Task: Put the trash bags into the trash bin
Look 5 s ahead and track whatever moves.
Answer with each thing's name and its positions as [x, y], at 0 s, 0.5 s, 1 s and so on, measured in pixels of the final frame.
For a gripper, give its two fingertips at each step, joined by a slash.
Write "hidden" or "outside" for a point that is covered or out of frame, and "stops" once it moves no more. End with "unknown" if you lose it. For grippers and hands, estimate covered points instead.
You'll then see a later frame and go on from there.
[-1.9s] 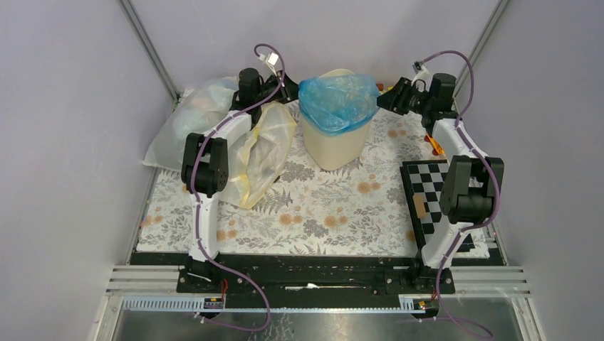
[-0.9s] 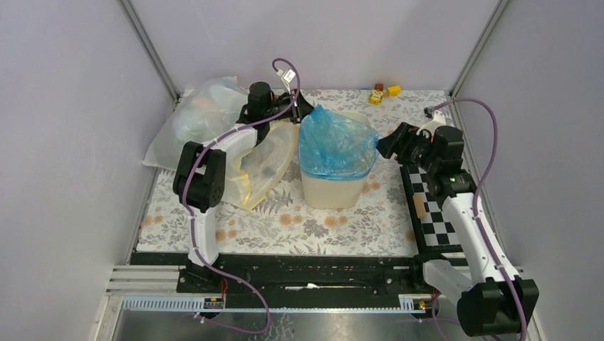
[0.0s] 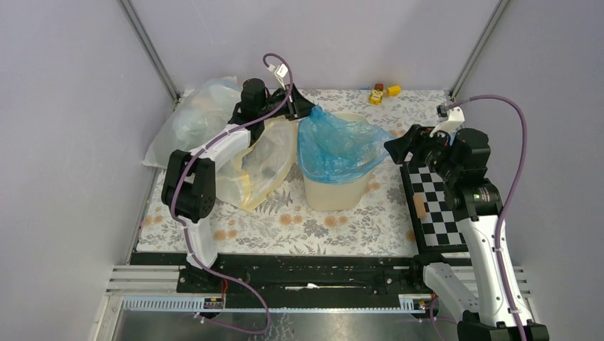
robot's left gripper: [320, 110]/[322, 109] [315, 113]/[317, 113] [310, 119]/[318, 117] [288, 103]/[303, 97] [278, 123]/[291, 117] [281, 151]/[290, 147] [291, 158]/[300, 155] [297, 155]/[305, 153] [303, 153]/[308, 152] stops
robot's right gripper: [385, 143]/[403, 142] [383, 171]/[389, 172] [386, 156]/[404, 155] [361, 131]/[377, 123] [342, 131]/[354, 123] [345, 130]/[355, 122] [349, 134]/[351, 132] [357, 123]/[357, 123] [375, 109]/[375, 109] [377, 108]/[377, 108] [367, 134]/[367, 134]

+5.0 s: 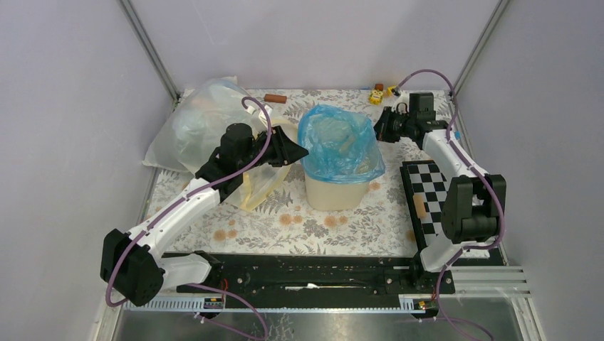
robot's left gripper: [303, 152]/[308, 152] [298, 155]/[309, 155] [288, 158]/[300, 158] [284, 164]/[291, 162] [290, 158]/[294, 155] [292, 158]/[296, 155] [295, 158]/[298, 155] [299, 157]/[300, 154] [298, 156]/[299, 153] [300, 153]/[300, 153] [296, 165]/[296, 165]
robot's right gripper: [366, 136]/[366, 136] [372, 133]/[381, 134] [390, 131]/[406, 135] [384, 156]/[396, 161] [376, 166]/[379, 168] [372, 175]/[373, 176] [369, 176]/[372, 178] [369, 177]/[371, 179] [368, 178]/[371, 180] [368, 181]/[370, 183] [367, 186]/[369, 188]

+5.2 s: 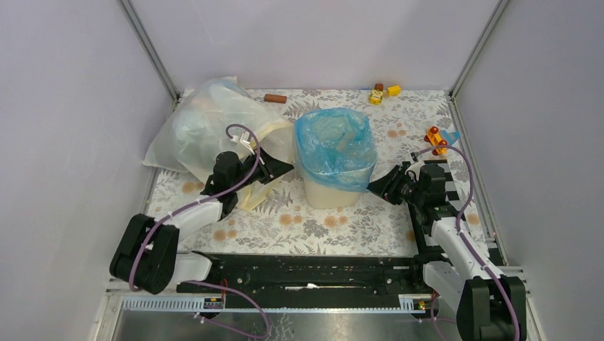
robot's left gripper: [292, 166]/[293, 165] [288, 157]/[291, 152] [296, 154]/[295, 151] [295, 155]/[295, 155] [289, 171]/[289, 171] [286, 163]/[289, 159] [295, 157]/[293, 151] [296, 148]/[296, 147] [297, 149]/[297, 149] [296, 156]/[296, 156] [292, 176]/[292, 176]
robot's right gripper: [366, 185]/[370, 188] [368, 181]/[374, 184] [367, 181]/[373, 184] [370, 179]/[376, 182] [374, 136]/[374, 136] [347, 136]/[348, 136] [346, 135]/[348, 134] [346, 135]/[348, 134] [345, 134]/[346, 134] [330, 139]/[330, 139] [331, 154]/[331, 154]

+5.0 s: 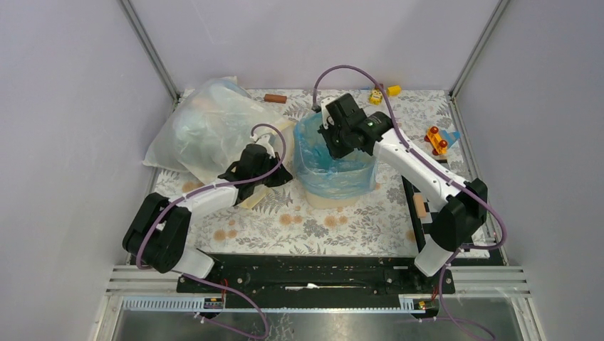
robot's left gripper: [292, 176]/[292, 176] [291, 177]/[291, 177] [291, 172]/[291, 172] [285, 162]/[286, 162] [279, 157]/[295, 155] [285, 139]/[302, 138] [291, 141]/[305, 140] [292, 141]/[303, 140] [292, 142]/[306, 142] stops
robot's right gripper: [332, 154]/[332, 154] [334, 171]/[334, 171] [332, 180]/[332, 180] [332, 183]/[332, 183] [332, 189]/[332, 189] [331, 192]/[331, 192] [329, 188]/[329, 188] [327, 175]/[329, 174] [329, 171]/[332, 169] [325, 175]/[332, 172] [319, 166]/[333, 161]

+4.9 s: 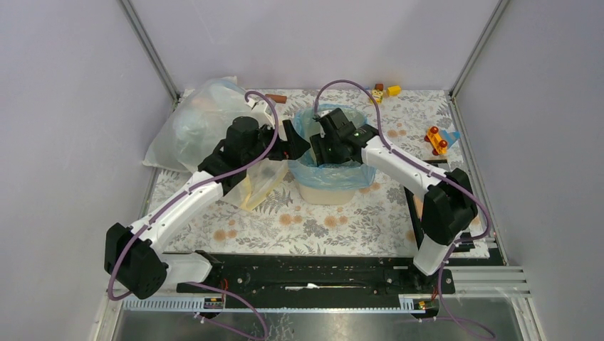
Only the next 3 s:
robot's left gripper: [289, 144]/[310, 144] [282, 143]/[305, 144] [245, 131]/[271, 126] [227, 155]/[250, 146] [222, 164]/[246, 158] [213, 164]/[238, 161] [211, 162]/[236, 160]
robot's right gripper: [319, 166]/[332, 161] [324, 145]/[349, 136] [378, 126]/[412, 124] [405, 148]/[434, 155] [395, 173]/[420, 176] [399, 165]/[424, 169] [399, 163]/[423, 168]

